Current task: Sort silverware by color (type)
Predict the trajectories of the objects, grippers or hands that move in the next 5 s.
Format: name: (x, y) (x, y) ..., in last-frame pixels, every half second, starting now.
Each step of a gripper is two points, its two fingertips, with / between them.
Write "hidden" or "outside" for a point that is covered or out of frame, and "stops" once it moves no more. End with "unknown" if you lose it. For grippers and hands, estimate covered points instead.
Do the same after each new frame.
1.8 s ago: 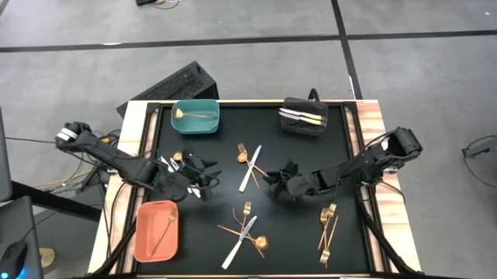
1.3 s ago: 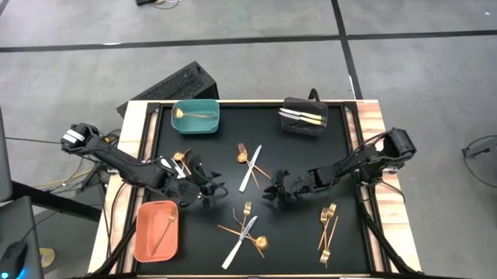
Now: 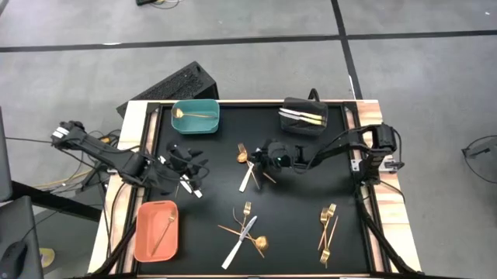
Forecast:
gold spoon: (256, 167) (256, 167) (261, 169) (269, 171) (269, 171) (268, 166) (260, 164) (249, 168) (238, 162) (223, 152) (191, 127)
left gripper: (203, 152)/(209, 160) (203, 154)/(208, 162) (203, 156)/(208, 164) (203, 157)/(208, 164) (203, 157)/(208, 164) (204, 158)/(210, 165) (213, 163)/(218, 173) (221, 168)/(226, 180) (220, 167)/(223, 174) (213, 160)/(214, 163) (184, 131)/(186, 133)
right gripper: (251, 155)/(250, 161) (245, 162)/(247, 168) (247, 168)/(250, 174) (259, 169)/(259, 176) (264, 166)/(262, 173) (264, 163)/(262, 166) (256, 162)/(255, 165) (250, 170)/(246, 173) (253, 169)/(247, 174) (255, 168)/(248, 174) (255, 162)/(248, 170)

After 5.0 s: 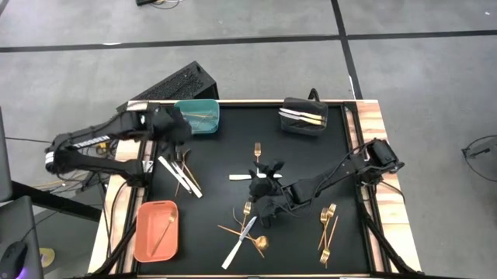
gold spoon: (191, 127) (193, 122) (194, 116) (192, 113) stops
left gripper: (184, 131)/(186, 133) (188, 124)/(191, 124) (190, 118)/(194, 116) (182, 121)/(189, 115) (176, 124)/(185, 116) (181, 131)/(187, 126) (206, 151)/(207, 160) (220, 166)/(221, 176) (227, 168)/(228, 178) (234, 171)/(236, 181) (237, 171)/(239, 181)
right gripper: (255, 162)/(248, 170) (255, 165)/(248, 172) (255, 167)/(248, 174) (254, 168)/(247, 175) (253, 169)/(247, 177) (260, 175)/(254, 182) (268, 181)/(262, 189) (286, 196)/(281, 204) (306, 209)/(302, 217) (319, 218)/(316, 225) (320, 219)/(316, 227)

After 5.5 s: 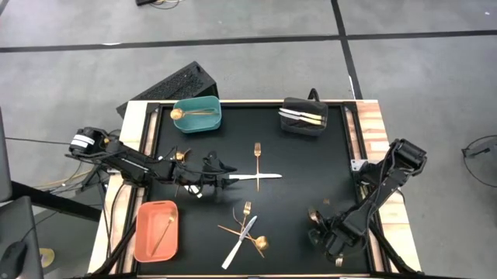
gold fork: (322, 229) (307, 220) (304, 218) (304, 218) (303, 216) (302, 213) (286, 193) (260, 164) (251, 168) (249, 169) (247, 170)
gold fork: (322, 219) hidden (315, 212) stops
left gripper: (237, 170)/(239, 180) (233, 170)/(236, 179) (233, 173)/(236, 183) (233, 172)/(235, 182) (231, 171)/(234, 181) (230, 170)/(233, 179) (232, 166)/(235, 175) (236, 161)/(239, 171) (241, 164)/(241, 174) (244, 167)/(244, 174) (247, 170)/(247, 174)
right gripper: (318, 219)/(313, 225) (297, 195)/(292, 199) (273, 175)/(269, 178) (282, 182)/(278, 187) (287, 190)/(284, 195) (289, 197)/(287, 201) (278, 181)/(276, 184) (255, 154)/(253, 157) (235, 164)/(235, 169) (235, 165)/(235, 172) (235, 166)/(236, 176)

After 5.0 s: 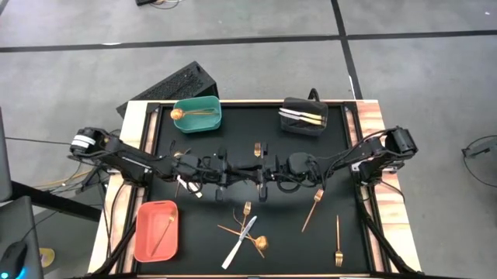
gold fork: (247, 170) hidden (171, 211) (169, 218) (165, 223) (161, 223) (160, 224) (155, 225) (157, 229) (160, 232) (161, 232)
left gripper: (247, 170)/(247, 174) (206, 194)/(206, 196) (176, 217)/(176, 220) (169, 226)/(168, 229) (169, 226)/(167, 229) (170, 224)/(167, 229) (171, 224)/(166, 232) (164, 223)/(159, 233) (160, 222)/(155, 232) (173, 211)/(167, 220) (194, 194)/(186, 201)
right gripper: (235, 166)/(236, 176) (240, 176)/(239, 183) (244, 173)/(242, 181) (244, 173)/(242, 181) (244, 173)/(243, 181) (246, 174)/(243, 181) (246, 174)/(244, 181) (247, 174)/(244, 181) (247, 174)/(245, 181) (250, 175)/(247, 182) (254, 177)/(251, 184)

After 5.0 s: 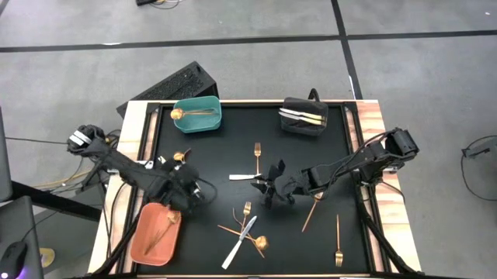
left gripper: (194, 194)/(186, 201) (209, 160)/(210, 169) (210, 154)/(213, 163) (212, 157)/(216, 164) (212, 158)/(216, 165) (212, 159)/(215, 165) (213, 157)/(217, 164) (214, 158)/(217, 164) (214, 161)/(217, 166) (216, 163)/(219, 169) (226, 165)/(229, 173)
right gripper: (254, 177)/(251, 184) (271, 180)/(268, 187) (293, 173)/(289, 179) (292, 186)/(288, 193) (282, 202)/(280, 210) (293, 214)/(288, 222) (292, 196)/(287, 204) (279, 180)/(276, 186) (271, 177)/(269, 182) (265, 175)/(264, 179) (263, 176)/(262, 180)

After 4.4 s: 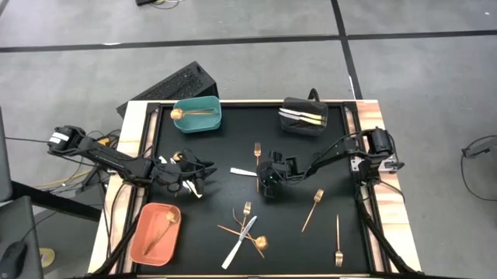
left gripper: (214, 163)/(217, 168) (224, 165)/(227, 173) (234, 167)/(237, 177) (243, 169)/(245, 181) (244, 172)/(243, 181) (243, 177)/(244, 181) (243, 179)/(246, 183) (244, 172)/(247, 176) (247, 170)/(249, 175) stops
right gripper: (265, 175)/(264, 179) (263, 176)/(263, 180) (262, 177)/(261, 180) (260, 178)/(260, 181) (259, 174)/(258, 179) (262, 161)/(260, 171) (268, 178)/(265, 188) (266, 173)/(262, 181) (253, 172)/(248, 179) (256, 165)/(250, 170) (254, 165)/(250, 168)

